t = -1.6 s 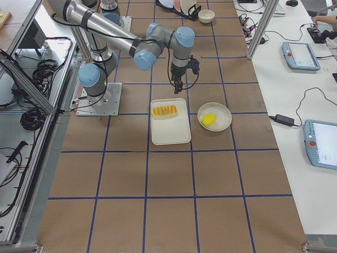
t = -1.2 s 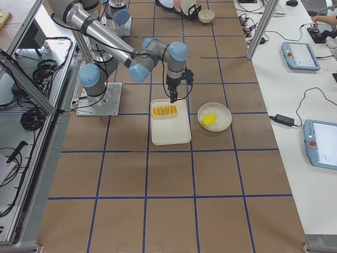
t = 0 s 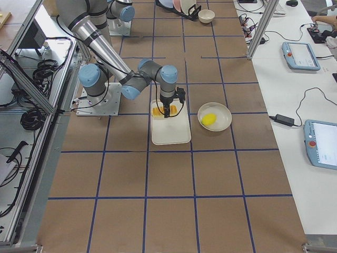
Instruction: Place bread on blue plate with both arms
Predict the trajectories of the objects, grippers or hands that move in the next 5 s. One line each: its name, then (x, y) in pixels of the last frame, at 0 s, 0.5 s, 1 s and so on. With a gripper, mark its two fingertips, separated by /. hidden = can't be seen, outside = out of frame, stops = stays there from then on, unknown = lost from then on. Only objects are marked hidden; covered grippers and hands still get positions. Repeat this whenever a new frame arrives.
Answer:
ridged yellow bread: (164, 111) (164, 111) (164, 111) (167, 107) (173, 101) (179, 95) (185, 78) (191, 59) (197, 40) (196, 38) (194, 40)
blue plate: (166, 1) (166, 1) (166, 1) hidden hidden hidden hidden hidden (172, 0) (173, 12) (174, 27)
robot's left gripper: outside outside outside outside outside outside outside outside outside (177, 7)/(177, 7) (176, 24)/(176, 25)
robot's right gripper: (165, 105)/(166, 117) (161, 105)/(162, 117) (161, 107)/(161, 117) (161, 111)/(161, 114) (165, 111)/(165, 113) (174, 100)/(175, 101) (187, 76)/(187, 77) (194, 60)/(194, 61) (196, 41)/(196, 43) (190, 40)/(190, 41) (188, 44)/(188, 46)

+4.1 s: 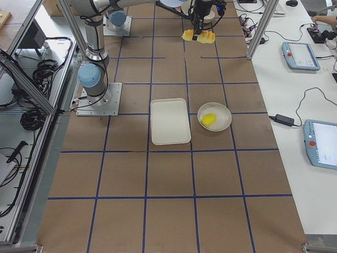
ridged yellow bread: (199, 36) (196, 38) (193, 40) (191, 41) (190, 41) (189, 40) (188, 39) (188, 38) (185, 38) (179, 36) (176, 45)
blue plate: (172, 0) (173, 15) (174, 30) (175, 42) (176, 45) (178, 49) (178, 52) (178, 55) stops
robot's left gripper: outside (177, 12)/(177, 12) (175, 26)/(175, 26) (175, 35)/(175, 35) (177, 42)/(177, 42) (177, 42)/(177, 43) (177, 43)/(177, 43) (178, 42)/(179, 45) (185, 33)/(183, 39) (187, 16)/(185, 21) (188, 7)/(186, 12)
robot's right gripper: (194, 39)/(195, 40) (189, 41)/(189, 43) (187, 44)/(188, 46) (187, 44)/(187, 45) (188, 44)/(189, 46) (186, 44)/(186, 45) (185, 41)/(185, 42) (185, 41)/(185, 42) (182, 39)/(182, 41) (176, 38)/(177, 40) (173, 49)/(174, 50)

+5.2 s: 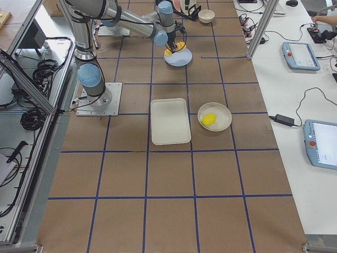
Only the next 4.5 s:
robot's right gripper: (172, 52)/(173, 53) (174, 53)/(175, 54) (174, 52)/(176, 54) (171, 48)/(178, 56) (173, 45)/(180, 52) (181, 37)/(187, 47) (193, 40)/(196, 52) (196, 36)/(198, 48) (192, 32)/(194, 45) (183, 31)/(185, 42)

